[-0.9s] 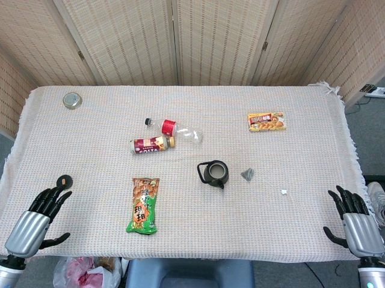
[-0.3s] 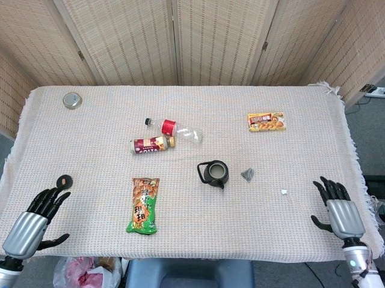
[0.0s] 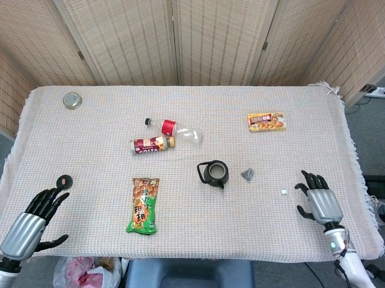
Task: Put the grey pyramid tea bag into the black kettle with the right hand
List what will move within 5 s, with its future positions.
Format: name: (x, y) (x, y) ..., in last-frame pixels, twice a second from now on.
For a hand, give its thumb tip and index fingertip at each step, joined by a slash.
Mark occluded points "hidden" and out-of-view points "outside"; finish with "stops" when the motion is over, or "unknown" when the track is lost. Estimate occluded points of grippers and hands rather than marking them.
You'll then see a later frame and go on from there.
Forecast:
grey pyramid tea bag: (248, 175) (248, 175) (248, 175) (248, 175) (248, 175) (248, 175) (248, 175) (253, 176) (259, 172) (231, 156) (222, 155)
left robot hand: (68, 236)/(69, 193) (67, 234)/(68, 192) (66, 234)/(68, 191) (66, 234)/(67, 191) (66, 233)/(67, 191) (66, 233)/(67, 191) (65, 234)/(66, 191) (65, 233)/(65, 191) (63, 233)/(62, 189) (60, 232)/(59, 189) (58, 231)/(56, 187)
right robot hand: (298, 206)/(295, 188) (291, 201)/(288, 186) (288, 198)/(285, 186) (286, 198)/(284, 188) (285, 197)/(283, 191) (284, 194)/(284, 192) (284, 188)/(285, 185) (281, 177)/(282, 174) (267, 161)/(268, 157) (250, 151)/(251, 148) (238, 150)/(239, 146)

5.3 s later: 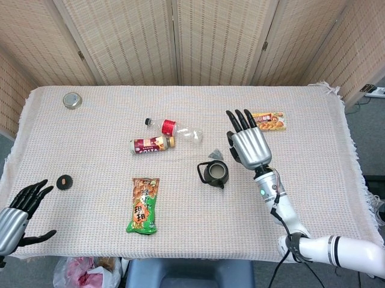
grey pyramid tea bag: (216, 155) (216, 169) stops
right robot hand: (231, 149)/(232, 145) (226, 149)/(226, 146) (229, 160)/(229, 157) (241, 188)/(240, 184) (257, 214)/(243, 191) (258, 193)/(244, 176) (241, 181)/(228, 169) (232, 181)/(219, 169) (228, 183)/(216, 170) (226, 184)/(216, 171) (229, 182)/(220, 170)

